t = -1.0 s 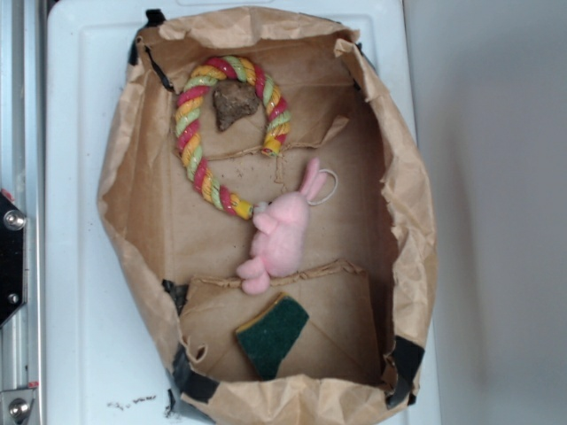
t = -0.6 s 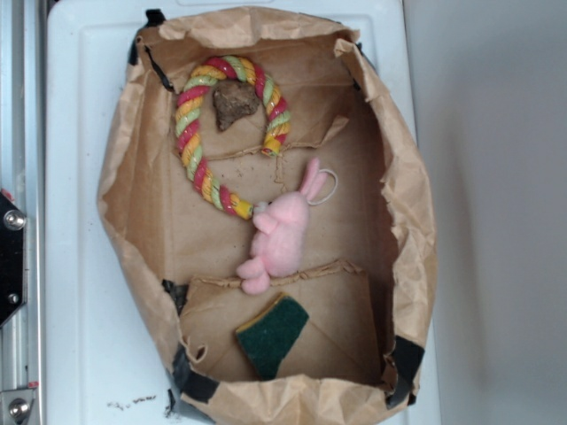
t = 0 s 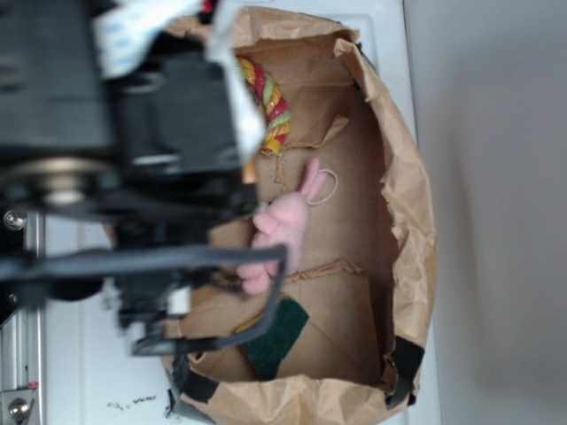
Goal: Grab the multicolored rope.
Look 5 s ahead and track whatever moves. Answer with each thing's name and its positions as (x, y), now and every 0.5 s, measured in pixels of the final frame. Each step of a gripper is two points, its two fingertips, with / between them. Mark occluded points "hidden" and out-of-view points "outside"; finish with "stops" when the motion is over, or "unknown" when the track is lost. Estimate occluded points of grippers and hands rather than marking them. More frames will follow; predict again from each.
black robot gripper: (177, 297)/(184, 151) (230, 263)/(236, 131) (283, 228)/(288, 111) (244, 231)/(288, 135) (206, 228)/(268, 141) (188, 228)/(254, 143) (189, 227)/(250, 148) (198, 229)/(253, 157) (200, 230)/(255, 164) (206, 219)/(244, 171) (213, 205)/(229, 182)

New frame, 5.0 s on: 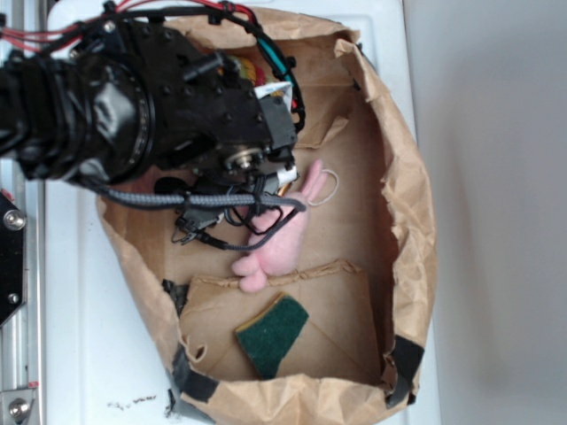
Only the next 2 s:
multicolored rope: (230, 128) (230, 124) (223, 108) (228, 110) (239, 131)
pink plush bunny: (281, 232) (282, 234) (265, 228) stops
black robot gripper: (213, 205)/(229, 182) (216, 203)/(232, 179) (223, 161)/(230, 134) (227, 170)/(234, 140) (245, 189)/(252, 158)

